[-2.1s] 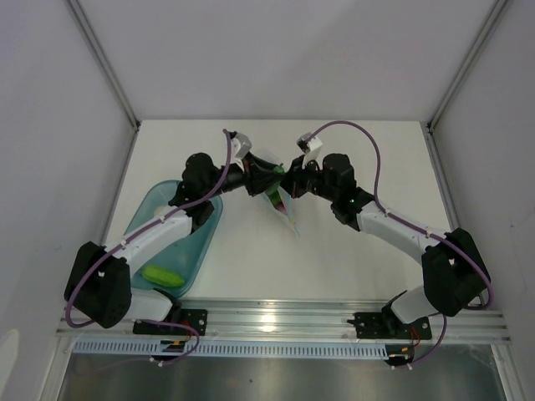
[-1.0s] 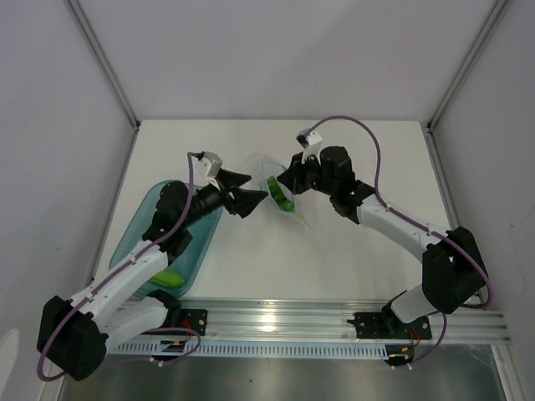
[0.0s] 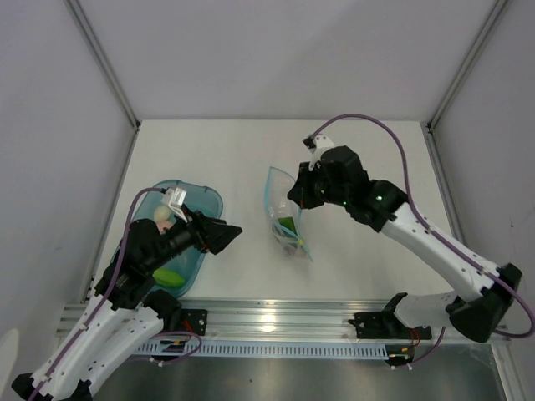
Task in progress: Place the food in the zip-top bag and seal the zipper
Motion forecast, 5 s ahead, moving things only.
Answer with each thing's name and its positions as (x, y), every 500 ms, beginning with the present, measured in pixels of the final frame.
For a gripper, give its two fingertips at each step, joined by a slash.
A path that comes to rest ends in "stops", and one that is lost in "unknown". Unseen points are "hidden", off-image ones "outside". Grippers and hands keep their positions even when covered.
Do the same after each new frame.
clear zip-top bag with blue zipper: (286, 214) (282, 213) (288, 218) (291, 223) (291, 225) (291, 225) (291, 226) (290, 228) stops
light green pepper: (162, 276) (162, 276) (162, 276) (162, 276) (162, 276) (163, 278) (161, 264) (158, 246) (172, 211) (223, 209) (262, 215)
robot's left gripper: (227, 222)/(241, 227) (210, 232)/(232, 229) (180, 234)/(205, 219) (159, 269)/(179, 244) (161, 284)/(176, 257) (168, 294)/(183, 269) (171, 286)/(178, 274) (162, 264)/(169, 252) (183, 222)/(191, 214) (239, 225)/(243, 228) (273, 233)/(272, 236)
robot's right gripper: (289, 195)/(289, 195) (292, 203)/(292, 203) (292, 199)/(292, 199) (295, 208)/(295, 208) (298, 212)/(298, 212) (298, 212)/(298, 212) (298, 213)/(298, 213) (296, 214)/(296, 214) (293, 216)/(293, 216) stops

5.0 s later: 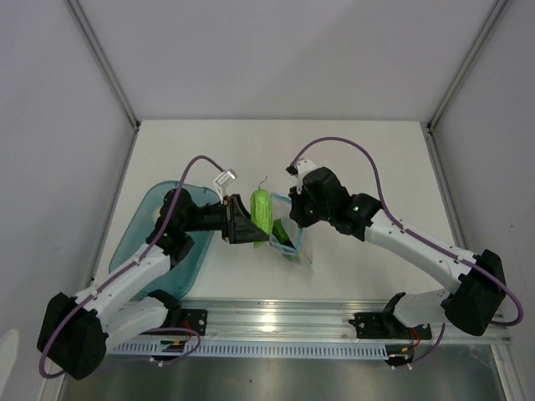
clear zip-top bag with blue zipper: (288, 231) (288, 230) (289, 225) (286, 228) (286, 229) (287, 229) (285, 215) (287, 212) (293, 217) stops
light green pepper: (261, 215) (270, 217) (276, 227) (277, 229) (277, 227) (280, 229) (287, 218) (295, 215) (300, 219) stops
dark green pepper: (283, 234) (284, 234) (287, 231) hidden hidden hidden (283, 215) (285, 218) (289, 224) stops
robot's left gripper: (270, 233)/(269, 236) (279, 234)/(277, 236) (281, 247)/(283, 244) (281, 247)/(285, 240) (275, 240)/(283, 226) (259, 222)/(271, 214) (230, 219)/(248, 212) (193, 230)/(217, 215) (155, 241)/(174, 216) (146, 253)/(161, 228) (149, 250)/(163, 227)
robot's right gripper: (291, 215)/(291, 215) (292, 214)/(292, 214) (296, 207)/(296, 207) (287, 212)/(287, 212) (287, 214)/(287, 214) (286, 215)/(286, 215) (286, 188)/(286, 188) (292, 196)/(292, 196) (299, 201)/(299, 201) stops

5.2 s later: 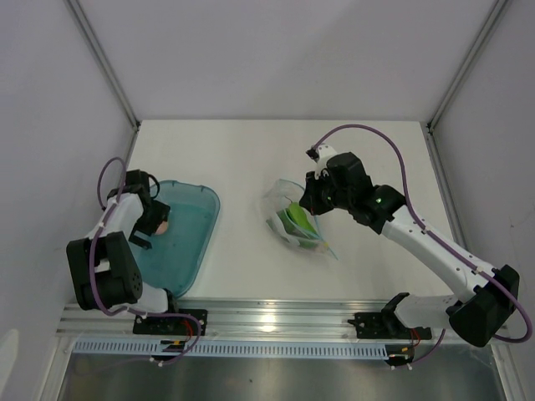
light green pepper: (302, 220) (302, 220) (302, 220) (302, 220) (302, 220) (301, 220) (300, 223) (299, 227) (302, 231) stops
brown egg: (160, 226) (164, 230) (167, 229) (169, 230) (168, 231) (173, 207) (225, 195) (275, 203) (287, 218) (283, 225) (281, 226)
robot's left gripper: (150, 247)/(163, 222) (152, 245)/(166, 222) (154, 242)/(170, 220) (159, 245)/(177, 223) (166, 238)/(173, 230) (168, 211)/(176, 201) (230, 191)/(238, 194) (281, 208)/(287, 215) (281, 204)/(291, 209) (267, 196)/(291, 207) (221, 185)/(250, 186)
robot's right gripper: (300, 203)/(300, 203) (300, 202)/(300, 202) (299, 203)/(299, 203) (299, 203)/(299, 203) (299, 203)/(299, 203) (298, 203)/(298, 203) (294, 206)/(294, 206) stops

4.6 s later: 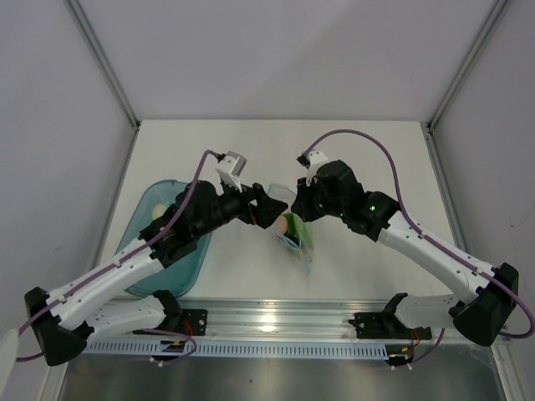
teal plastic tray: (168, 238) (168, 238) (168, 238) (168, 238) (168, 238) (168, 238) (168, 238) (168, 238) (168, 238) (161, 235) (157, 233)
white egg: (160, 212) hidden hidden hidden hidden hidden (160, 212) (159, 214) (158, 215) hidden (148, 219)
robot's left gripper: (263, 193)/(286, 204) (203, 189)/(233, 182) (156, 212)/(181, 191) (159, 231)/(179, 208) (153, 238)/(170, 215) (157, 228)/(170, 205) (156, 229)/(167, 206) (152, 229)/(164, 207) (153, 228)/(163, 208) (157, 222)/(162, 212) (154, 231)/(165, 210)

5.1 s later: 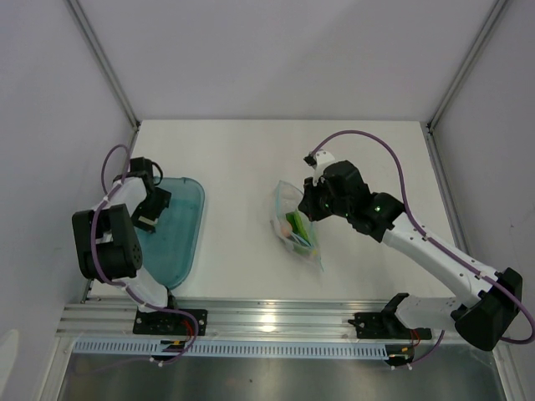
robot's left gripper: (153, 231)/(165, 209) (148, 235)/(160, 212) (145, 232)/(156, 209) (142, 232)/(152, 212) (140, 233)/(151, 213) (137, 235)/(149, 214) (139, 231)/(146, 218) (140, 231)/(147, 219) (148, 228)/(154, 216) (159, 216)/(159, 216) (149, 233)/(161, 208)

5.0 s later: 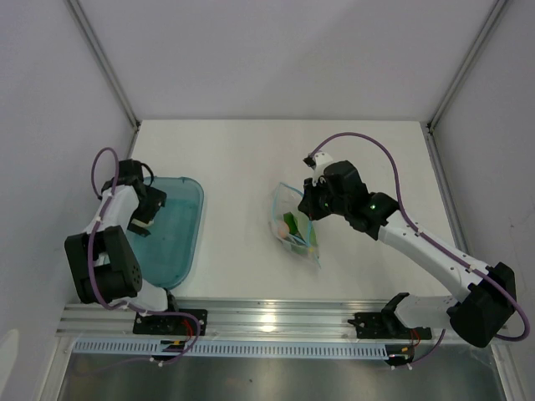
teal plastic tray: (156, 233) (156, 233) (156, 233) (156, 233) (155, 233) (154, 233) (149, 232) (141, 230) (133, 227) (143, 222) (161, 216)
robot's left gripper: (149, 233)/(161, 208) (139, 234)/(152, 211) (137, 231)/(149, 208) (137, 228)/(149, 207) (139, 222)/(148, 207) (138, 223)/(148, 205) (138, 219)/(146, 205) (142, 211)/(145, 205) (140, 217)/(148, 204) (163, 216)/(172, 204) (180, 219)/(190, 208)
robot's right gripper: (299, 207)/(299, 207) (297, 207)/(297, 207) (294, 211)/(294, 211) (293, 211)/(293, 211) (293, 210)/(293, 210) (293, 210)/(293, 210) (294, 210)/(294, 210) (294, 210)/(294, 210) (294, 212)/(294, 212) (292, 216)/(292, 216) (292, 221)/(292, 221)

